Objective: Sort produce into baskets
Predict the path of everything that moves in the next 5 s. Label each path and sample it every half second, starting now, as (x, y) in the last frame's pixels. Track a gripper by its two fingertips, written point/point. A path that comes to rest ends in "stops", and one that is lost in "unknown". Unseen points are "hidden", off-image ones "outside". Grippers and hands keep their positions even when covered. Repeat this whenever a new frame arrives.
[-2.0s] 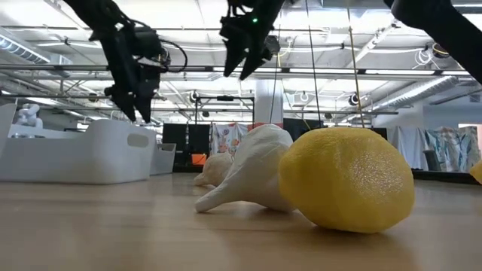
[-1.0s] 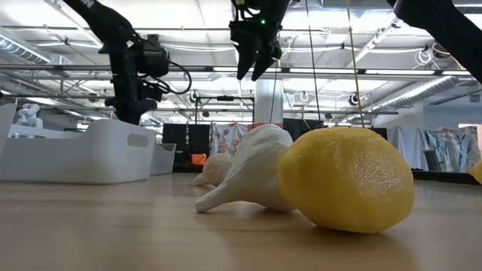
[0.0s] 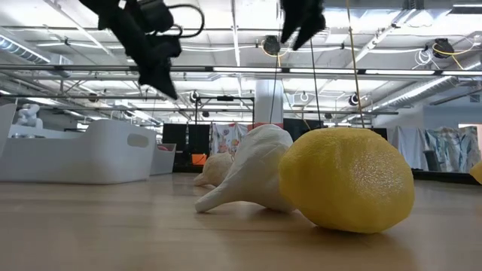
robot's left gripper: (177, 99)/(177, 99) (209, 68)/(209, 66) (232, 74)/(230, 66) (233, 119)/(228, 108) (233, 122)/(228, 112) (233, 122)/(229, 112) (241, 116)/(238, 108) (240, 118)/(239, 106) (240, 118)/(234, 114) (236, 141)/(229, 143) (245, 130)/(245, 134)
robot's right gripper: (283, 43)/(295, 50) (333, 38)/(341, 60) (348, 49)/(347, 75) (351, 68)/(349, 86) (342, 62)/(341, 82) (344, 61)/(342, 82) (344, 60)/(342, 82) (344, 61)/(342, 81) (346, 64)/(343, 83) stops

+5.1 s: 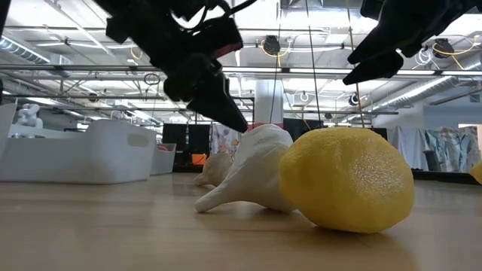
white garlic bulb: (217, 170) (217, 170) (217, 170) (217, 170) (215, 165) (191, 128) (138, 91) (106, 103) hidden hidden hidden
robot's left gripper: (247, 126)/(247, 130) (252, 110)/(248, 111) (232, 159)/(221, 168) (230, 167)/(218, 176) (229, 169)/(221, 174) (211, 120)/(204, 118) (141, 85)/(139, 83) (113, 106)/(109, 107) (132, 105)/(128, 102) (202, 56)/(195, 35) (251, 65)/(234, 29)
robot's right gripper: (349, 64)/(344, 84) (351, 66)/(345, 85) (351, 67)/(346, 86) (351, 67)/(345, 86) (351, 67)/(346, 86) (350, 66)/(346, 86) (348, 73)/(342, 89) (343, 85)/(338, 100) (339, 81)/(328, 100) (335, 87)/(322, 109) (362, 49)/(343, 68)

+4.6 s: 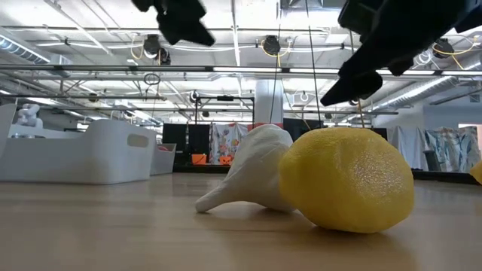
white garlic bulb: (256, 172) (256, 172) (256, 172) (256, 172) (245, 163) (188, 122) (132, 81) hidden hidden hidden hidden
robot's left gripper: (214, 44)/(204, 16) (247, 90)/(229, 59) (212, 197)/(200, 190) (227, 204)/(211, 215) (221, 208)/(216, 212) (212, 119)/(212, 118) (107, 84)/(107, 84) (91, 83)/(89, 83) (108, 81)/(106, 82) (178, 80)/(179, 79) (287, 90)/(294, 88)
robot's right gripper: (338, 80)/(321, 105) (369, 52)/(362, 58) (382, 48)/(380, 49) (380, 49)/(380, 49) (372, 52)/(372, 52) (374, 57)/(374, 57) (377, 65)/(377, 66) (379, 69)/(379, 69) (379, 69)/(379, 69) (380, 71)/(380, 71) (358, 91)/(358, 91)

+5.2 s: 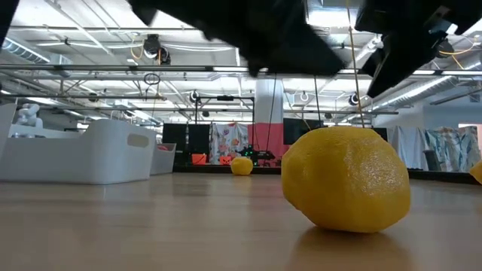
white garlic bulb: hidden hidden hidden hidden hidden hidden hidden (253, 95) (165, 82) (97, 93) (79, 114)
robot's left gripper: (337, 72)/(347, 66) outside outside outside outside outside outside (239, 99)/(233, 96) (159, 73)/(154, 73) (99, 93)/(97, 95) (87, 108)/(82, 116)
robot's right gripper: (370, 97)/(369, 98) (381, 103)/(377, 106) (410, 121)/(401, 123) (411, 120)/(398, 123) (405, 117)/(393, 120) (403, 115)/(390, 119) stops

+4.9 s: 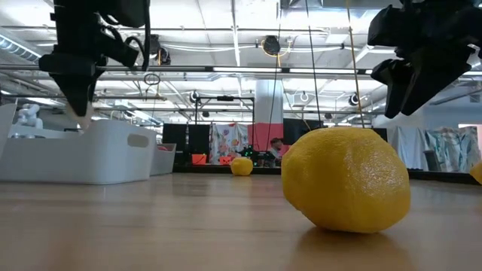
white garlic bulb: hidden hidden hidden hidden hidden hidden hidden hidden hidden (267, 100) (184, 66)
robot's left gripper: (87, 109)/(82, 116) (100, 112)/(97, 119) (244, 39)/(250, 25) (284, 26)/(295, 15) (277, 34)/(286, 25) (278, 34)/(287, 24) (278, 34)/(287, 24) (277, 37)/(285, 28) (244, 54)/(252, 52) (147, 77)/(160, 86) (114, 79)/(131, 88)
robot's right gripper: (403, 116)/(388, 118) (404, 116)/(389, 119) (395, 120)/(385, 123) (377, 130)/(382, 130) (369, 158)/(378, 155) (373, 166)/(383, 164) (372, 169)/(383, 167) (375, 173)/(385, 170) (366, 148)/(372, 147) (283, 102)/(287, 107) (182, 47)/(186, 55)

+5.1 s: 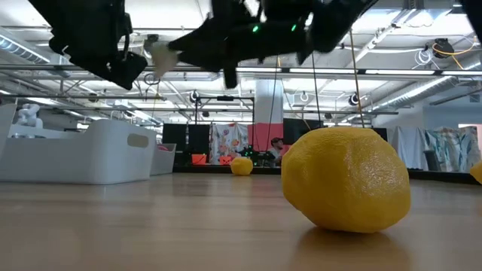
white garlic bulb: (163, 58) (138, 91) hidden hidden hidden hidden hidden hidden hidden hidden hidden
robot's left gripper: (111, 79)/(129, 88) (110, 80)/(128, 89) (111, 80)/(128, 89) (114, 81)/(131, 90) (171, 82)/(186, 87) (241, 67)/(255, 49) (290, 109)/(306, 100) (296, 155)/(314, 153) (300, 172)/(319, 173) (299, 181)/(318, 183) (301, 181)/(314, 183)
robot's right gripper: (169, 49)/(173, 58) (130, 86)/(136, 94) (133, 98)/(144, 111) (163, 88)/(174, 101) (296, 71)/(297, 84) (386, 33)/(372, 49) (409, 31)/(394, 44) (414, 35)/(399, 48) (411, 33)/(396, 46) stops

